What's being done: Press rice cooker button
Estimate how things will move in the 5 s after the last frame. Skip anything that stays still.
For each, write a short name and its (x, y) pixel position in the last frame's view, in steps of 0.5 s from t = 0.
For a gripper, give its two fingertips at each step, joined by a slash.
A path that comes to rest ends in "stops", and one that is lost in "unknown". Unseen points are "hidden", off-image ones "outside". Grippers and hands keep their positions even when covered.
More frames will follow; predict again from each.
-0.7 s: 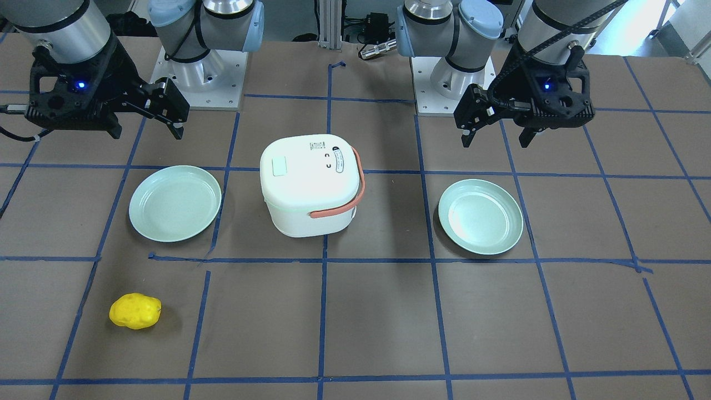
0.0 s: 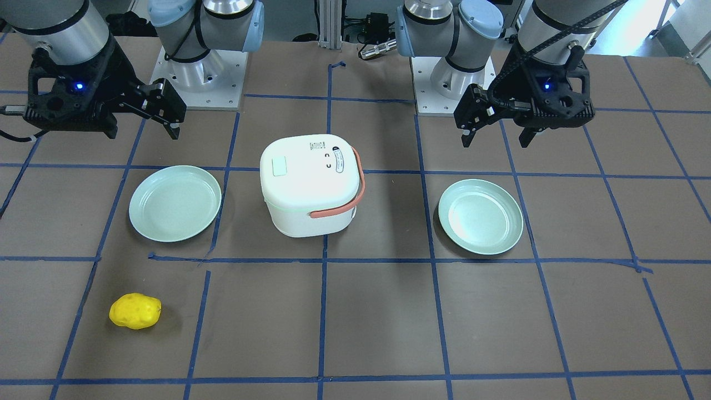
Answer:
robot's right gripper: (170, 148)/(112, 148) (163, 148)/(103, 147) (164, 147)/(104, 145) (167, 147)/(108, 145) (169, 150)/(112, 148) (181, 152)/(139, 150) (205, 158)/(196, 157) (241, 164)/(241, 164) (265, 167)/(265, 167) (272, 167)/(272, 167) (275, 168)/(275, 168)

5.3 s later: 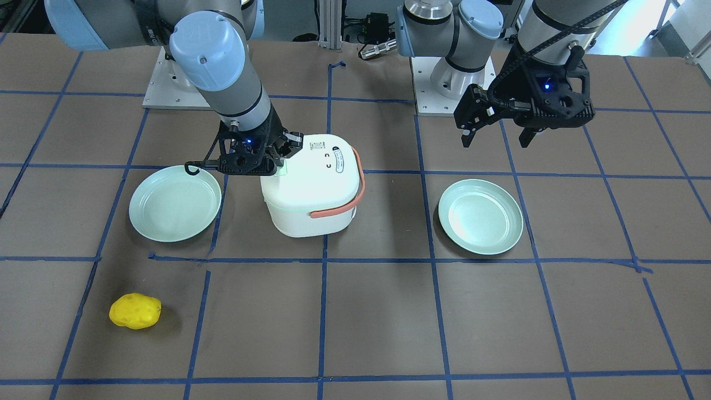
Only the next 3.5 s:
robot's right gripper: (278, 168)/(278, 168) (277, 168)/(277, 168) (277, 169)/(277, 169) (284, 169)/(259, 164) (256, 167)/(203, 157) (207, 170)/(151, 162) (201, 152)/(144, 145) (201, 149)/(144, 141)

